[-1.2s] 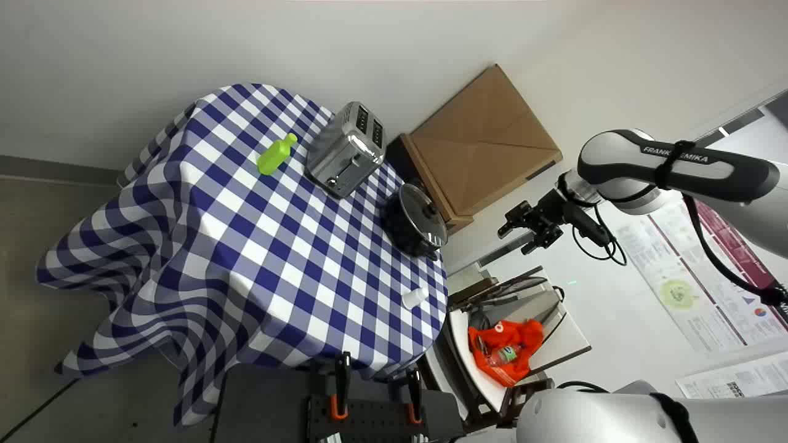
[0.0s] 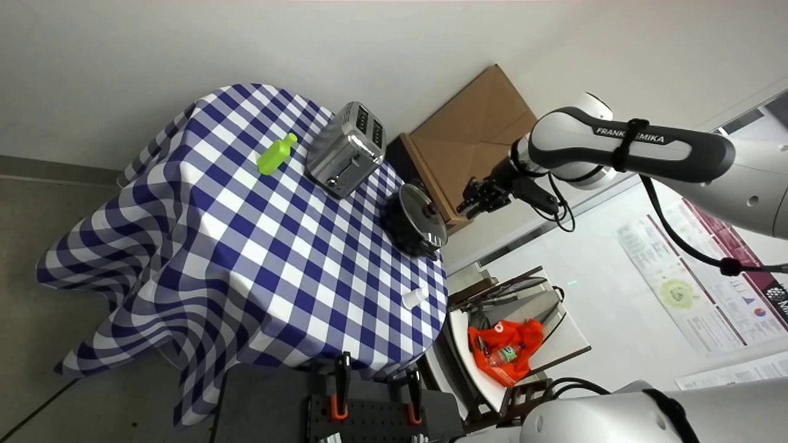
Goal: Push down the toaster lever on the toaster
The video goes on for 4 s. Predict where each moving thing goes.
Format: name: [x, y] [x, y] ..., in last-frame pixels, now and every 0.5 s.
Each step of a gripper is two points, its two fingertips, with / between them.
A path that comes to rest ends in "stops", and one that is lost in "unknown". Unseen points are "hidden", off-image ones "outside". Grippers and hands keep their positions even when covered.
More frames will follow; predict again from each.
toaster lever: [356, 161] [356, 161] [356, 161] [356, 161] [355, 162] [349, 168] [340, 177] stops
gripper: [470, 218]/[459, 213] [422, 178]/[422, 178] [393, 158]/[393, 158] [373, 153]/[373, 153] [363, 157]/[363, 157] [350, 168]/[349, 168] [344, 180]/[344, 180] [348, 192]/[343, 191] [417, 221]/[402, 211]

